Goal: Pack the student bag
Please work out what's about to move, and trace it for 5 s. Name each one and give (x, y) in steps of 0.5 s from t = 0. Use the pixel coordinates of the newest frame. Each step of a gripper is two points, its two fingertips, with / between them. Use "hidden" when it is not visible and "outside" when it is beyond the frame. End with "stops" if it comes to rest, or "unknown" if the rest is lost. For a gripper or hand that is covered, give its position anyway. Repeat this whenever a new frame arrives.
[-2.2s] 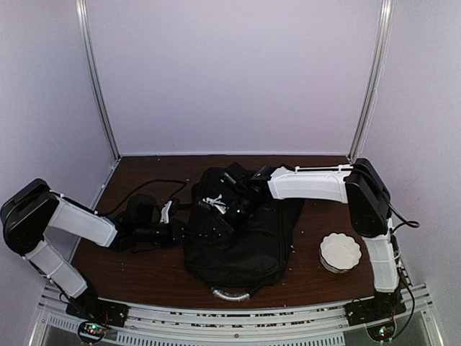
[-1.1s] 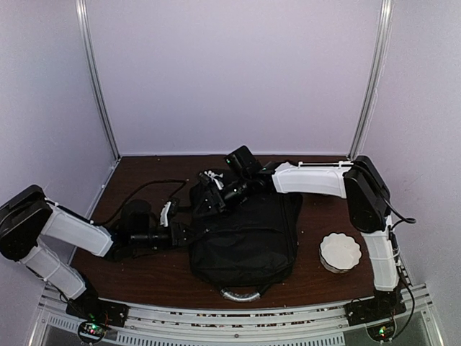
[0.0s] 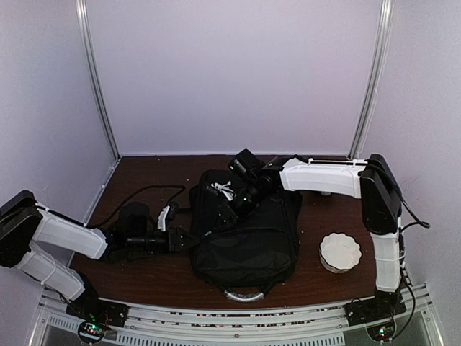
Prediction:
robot's left gripper: (194, 242)/(199, 241) (196, 242)/(200, 241) (197, 242)/(201, 241) (195, 242)/(200, 240) (190, 240)/(197, 238) (195, 241)/(201, 238) (195, 241)/(201, 238) (195, 241)/(200, 238) (195, 241)/(201, 238) (204, 245)/(209, 242) (208, 248)/(212, 246)
robot's right gripper: (212, 231)/(218, 229) (208, 235)/(214, 233) (205, 235)/(209, 235) (206, 235)/(206, 235) (207, 233)/(207, 233) (203, 228)/(205, 228) (204, 230)/(208, 231) (208, 230)/(213, 231) (212, 231)/(217, 231) (219, 231)/(224, 229) (224, 237)/(232, 233)

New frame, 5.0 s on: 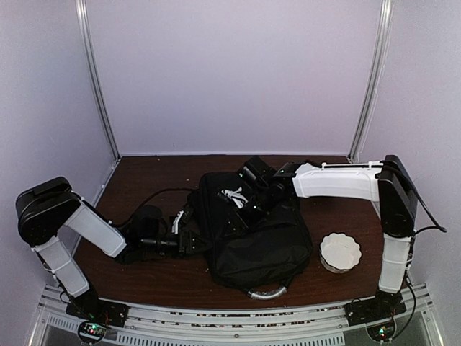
robot's left gripper: (208, 248)/(212, 246) (208, 249)/(213, 246) (209, 248)/(213, 245) (205, 246)/(210, 243) (208, 246)/(215, 243) (217, 245)/(217, 245) stops
robot's right gripper: (224, 237)/(232, 233) (220, 240)/(225, 239) (217, 238)/(220, 238) (220, 236)/(221, 236) (217, 228)/(217, 228) (222, 230)/(222, 230) (250, 224)/(250, 224) (276, 219)/(276, 219) (288, 218)/(288, 218) (293, 217)/(293, 217) (294, 217)/(295, 217)

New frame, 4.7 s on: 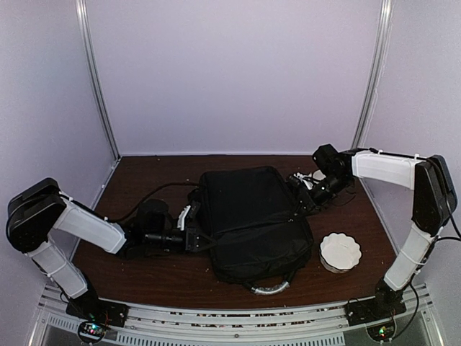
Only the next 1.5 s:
robot's left gripper: (215, 243)/(215, 243) (208, 244)/(213, 244) (175, 195)/(187, 202) (123, 160)/(152, 167)
robot's right gripper: (294, 217)/(294, 217) (297, 207)/(304, 207) (319, 164)/(330, 161) (330, 165)/(354, 160)

